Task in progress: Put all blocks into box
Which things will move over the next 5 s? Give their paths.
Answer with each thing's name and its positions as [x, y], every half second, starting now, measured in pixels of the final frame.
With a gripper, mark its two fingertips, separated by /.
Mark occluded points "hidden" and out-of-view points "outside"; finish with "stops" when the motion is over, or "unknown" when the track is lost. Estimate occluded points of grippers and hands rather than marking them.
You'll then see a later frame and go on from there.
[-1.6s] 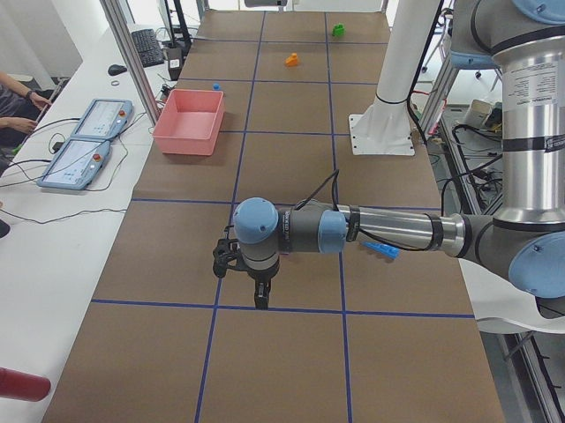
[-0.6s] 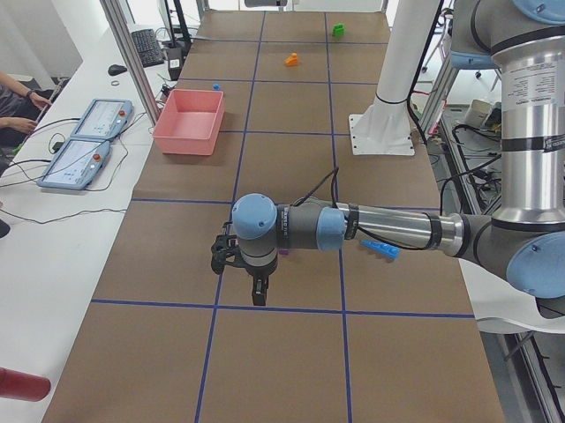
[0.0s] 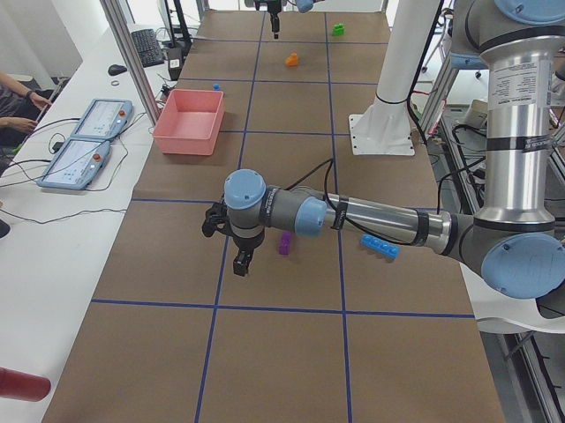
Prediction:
orange block: [291, 60] [291, 60] [291, 60] [288, 56] [284, 51] [279, 45] [272, 43] [263, 42] [255, 42] [241, 47] [227, 53]
robot's left gripper: [246, 272]/[257, 245] [244, 272]/[254, 244] [244, 272]/[254, 244] [245, 272]/[254, 244] [245, 272]/[254, 244] [249, 259]/[262, 235] [256, 244]/[275, 227] [265, 241]/[287, 229] [269, 240]/[291, 231] [272, 241]/[294, 232] [276, 244]/[298, 235]
robot's right gripper: [276, 36]/[274, 29] [284, 50]/[280, 43] [291, 58]/[287, 51] [294, 62]/[290, 55] [293, 62]/[292, 59] [287, 50]/[285, 47] [273, 44]/[273, 42] [261, 43]/[262, 41] [255, 45]/[256, 43] [247, 49]/[248, 48] [233, 54]/[234, 52]

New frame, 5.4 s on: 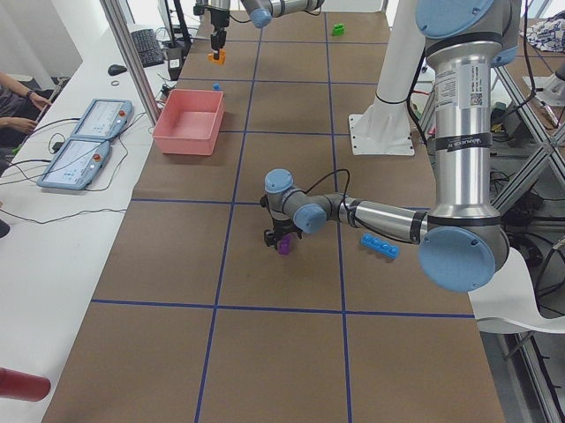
orange block: [216, 57] [207, 63] [197, 69] [197, 83] [199, 99] [203, 118] stops
purple block: [285, 242] [287, 237] [290, 231] [289, 217] [278, 191] [245, 137] [225, 122] [206, 112] [187, 103] [182, 104] [181, 110]
robot's left gripper: [277, 248]/[299, 238] [278, 248]/[297, 238] [284, 236]/[291, 232] [287, 221]/[295, 216] [277, 199]/[284, 194] [255, 154]/[260, 147] [226, 118]/[229, 110] [195, 103]/[198, 96] [188, 105]/[190, 99] [182, 119]/[184, 113] [183, 114]/[184, 108]
robot's right gripper: [218, 60]/[220, 58] [205, 64]/[208, 62] [198, 70]/[200, 68] [197, 91]/[199, 88] [197, 96]/[199, 91] [195, 90]/[199, 82] [207, 78]/[209, 68] [219, 73]/[218, 62] [219, 76]/[217, 67] [218, 82]/[215, 73] [217, 87]/[214, 78]

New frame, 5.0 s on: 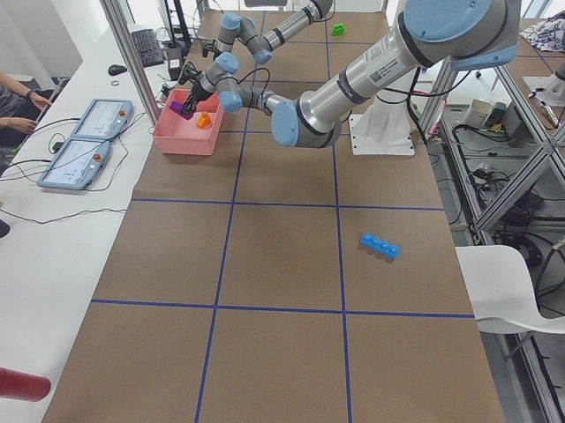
purple block: [181, 109] [190, 124] [194, 130] stops
small blue block: hidden hidden hidden [214, 84] [209, 77] [204, 71] [201, 85] [197, 101] [193, 117] stops
robot's left gripper: [183, 114]/[184, 108] [184, 112]/[189, 98] [186, 98]/[190, 82] [196, 113]/[202, 96] [208, 132]/[216, 113] [243, 160]/[251, 140] [272, 201]/[282, 181] [298, 218]/[309, 199] [324, 228]/[335, 209] [351, 238]/[363, 220] [366, 241]/[376, 223]
robot's right gripper: [217, 87]/[214, 77] [217, 92]/[214, 83] [218, 94]/[216, 85] [217, 94]/[216, 88] [210, 88]/[210, 84] [204, 74]/[203, 70] [196, 70]/[196, 66] [194, 91]/[194, 87] [190, 91]/[191, 83] [200, 71]/[202, 62] [230, 48]/[232, 39]

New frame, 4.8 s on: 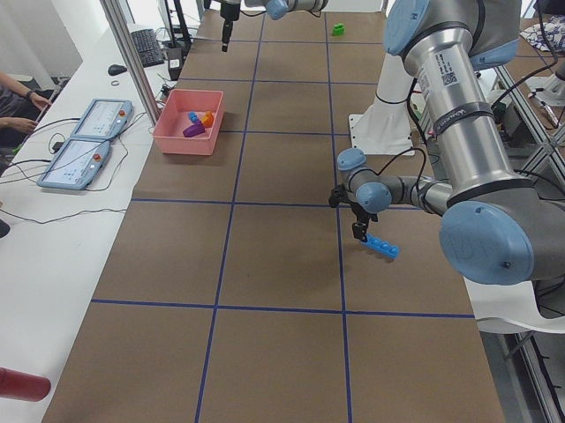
long blue block: [380, 246] [380, 246] [380, 246] [380, 246] [380, 239] [364, 212] [343, 180] [309, 152] [281, 128] [265, 115] [254, 105]
robot's left gripper: [362, 240]/[373, 221] [371, 245]/[381, 227] [374, 252]/[384, 234] [374, 252]/[383, 237] [377, 243]/[381, 237] [372, 220]/[375, 214] [348, 188]/[350, 180] [306, 154]/[308, 146] [274, 128]/[276, 121] [258, 112]/[258, 105] [256, 108]/[257, 101]
robot's right gripper: [219, 56]/[222, 48] [246, 36]/[247, 27] [256, 26]/[256, 16] [268, 18]/[266, 6] [275, 14]/[271, 2] [286, 12]/[281, 1] [291, 19]/[285, 9] [300, 23]/[295, 14] [307, 24]/[303, 14] [316, 24]/[311, 14] [329, 26]/[324, 18]

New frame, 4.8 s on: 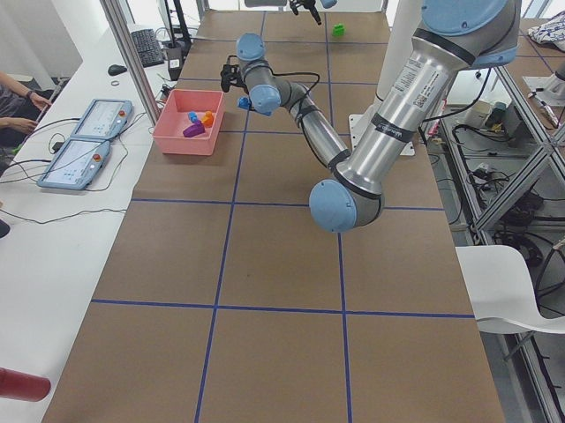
long blue block: [254, 106] [253, 105] [253, 104] [252, 103] [235, 86] [208, 82] [190, 102] [183, 128] [183, 128] [183, 128] hidden
green block: [338, 30] [338, 30] [338, 30] [338, 30] [342, 27] [340, 20] [327, 12] [306, 6] [274, 3] [244, 7] [223, 40]
robot's left gripper: [256, 109]/[256, 102] [257, 106]/[258, 100] [258, 107]/[259, 100] [251, 105]/[252, 99] [233, 87]/[234, 81] [210, 84]/[211, 78] [189, 87]/[189, 80] [185, 102]/[182, 84] [182, 107]/[178, 87] [181, 134]/[181, 114] [173, 164]/[177, 145]
robot's right gripper: [326, 25]/[320, 16] [334, 30]/[328, 22] [337, 31]/[332, 25] [338, 32]/[335, 28] [341, 29]/[339, 27] [343, 22]/[341, 20] [332, 13]/[330, 9] [311, 7]/[309, 3] outside outside [222, 32]/[222, 28]

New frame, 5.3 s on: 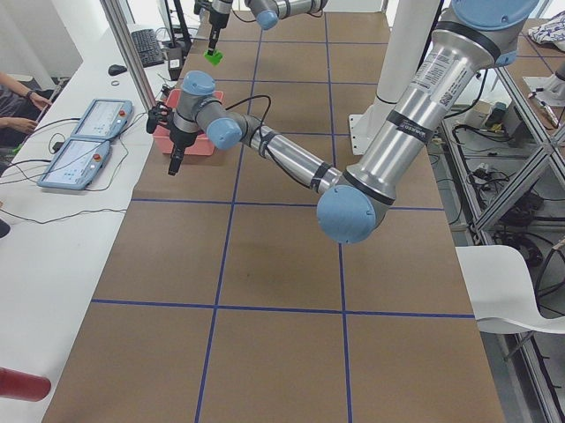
green block: [213, 57] [210, 84] [207, 111] [210, 119] stops
robot's left gripper: [171, 176]/[177, 156] [174, 207]/[184, 188] [202, 245]/[215, 225] [220, 257]/[232, 234] [225, 264]/[236, 240] [228, 271]/[239, 247] [243, 288]/[254, 262] [255, 298]/[264, 269] [254, 305]/[262, 275] [230, 297]/[241, 267] [235, 303]/[245, 271]
robot's right gripper: [209, 57]/[210, 53] [193, 83]/[195, 80] [189, 85]/[192, 79] [185, 62]/[189, 53] [208, 29]/[208, 20] [234, 20]/[232, 11] [250, 22]/[250, 13] [261, 19]/[262, 12] [268, 16]/[269, 10] stops

